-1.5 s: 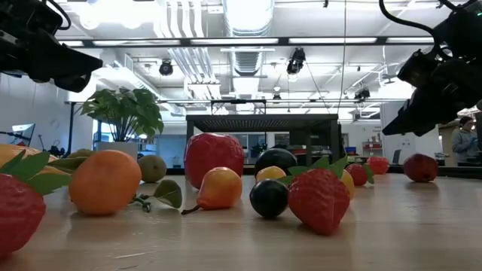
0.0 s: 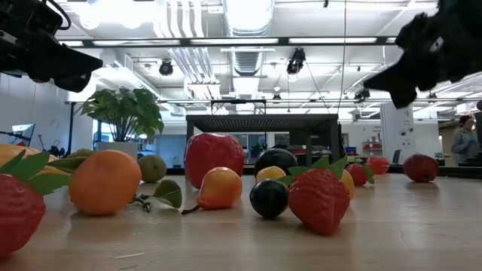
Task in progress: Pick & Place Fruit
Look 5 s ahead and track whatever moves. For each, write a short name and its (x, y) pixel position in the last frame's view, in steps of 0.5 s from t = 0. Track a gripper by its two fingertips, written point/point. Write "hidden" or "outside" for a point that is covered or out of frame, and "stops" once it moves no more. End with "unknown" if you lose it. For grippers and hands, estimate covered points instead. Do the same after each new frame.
robot's right gripper: (363, 85)/(363, 85) (358, 55)/(358, 55) (378, 72)/(378, 72) (452, 25)/(452, 25) outside outside outside outside outside outside (412, 57)/(411, 58)

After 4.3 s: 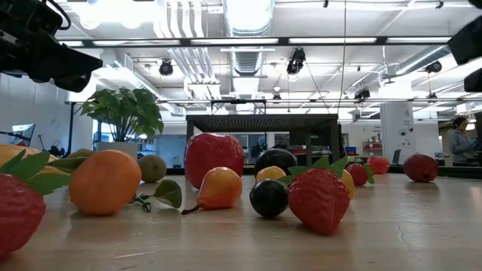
red colander with grey rim: hidden (458, 96) (378, 48) (312, 71) (276, 87) (283, 92) (287, 95) stops
robot's right gripper: outside (462, 80)/(460, 81) (340, 52)/(340, 53) (298, 79)/(298, 80) (297, 87)/(298, 88) (306, 97)/(307, 98) (305, 100)/(308, 103) (302, 75)/(307, 82) (336, 71)/(343, 74) (349, 105)/(360, 106) (352, 126)/(368, 127)

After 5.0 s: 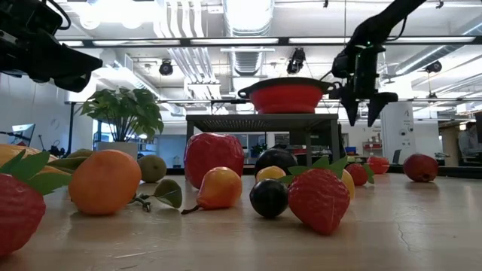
small red apple: (378, 166) (378, 166) (378, 166) (378, 166) (378, 166) (376, 166) (374, 166) (376, 166) (377, 164) (369, 148) (346, 104)
robot's right gripper: (352, 126)/(368, 127) (350, 142)/(372, 141) (357, 151)/(377, 149) (363, 158)/(382, 153) (365, 163)/(384, 160) (365, 165)/(383, 162) (362, 167)/(382, 163) (366, 167)/(381, 164) (368, 167)/(384, 164) (363, 153)/(378, 150) (342, 104)/(355, 104)

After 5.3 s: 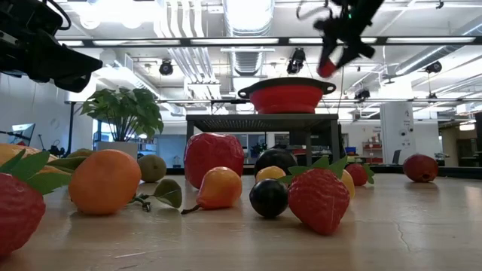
robot's right gripper: (317, 65)/(329, 71) (290, 66)/(301, 74) (283, 93)/(294, 98) (281, 93)/(294, 99) (274, 54)/(286, 64) (296, 18)/(299, 30) (347, 23)/(348, 30) (379, 49)/(378, 53) (388, 89)/(389, 91) (414, 124)/(423, 123) (411, 144)/(425, 144)

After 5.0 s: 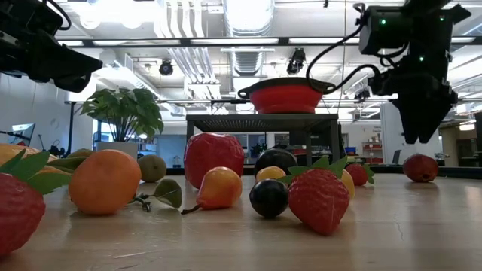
dark red pomegranate: (420, 168) (420, 168) (421, 168) (419, 163) (383, 117) (323, 55) (291, 36) hidden hidden hidden hidden
robot's right gripper: (411, 144)/(425, 144) (407, 169)/(422, 168) (411, 176)/(423, 175) (411, 175)/(420, 175) (380, 128)/(387, 131) (306, 31)/(312, 40) (274, 58)/(282, 62) (273, 94)/(281, 96) (280, 97)/(289, 99) (280, 93)/(291, 95) (285, 62)/(293, 66)

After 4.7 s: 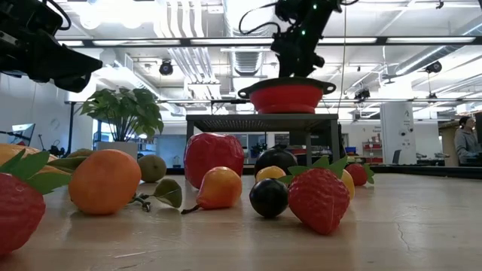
strawberry with green leaves: (357, 175) (357, 175) (357, 175) (357, 175) (357, 175) (357, 175) (353, 170) (340, 150) (311, 107) (278, 58) (277, 56)
robot's right gripper: (280, 84)/(291, 86) (293, 47)/(299, 53) (346, 60)/(344, 64) (362, 116)/(357, 117) (362, 156)/(352, 154) (363, 189)/(352, 183) (355, 179)/(348, 175) (356, 174)/(349, 172) (312, 111)/(306, 112) (275, 55)/(274, 59) (275, 60)/(275, 63)

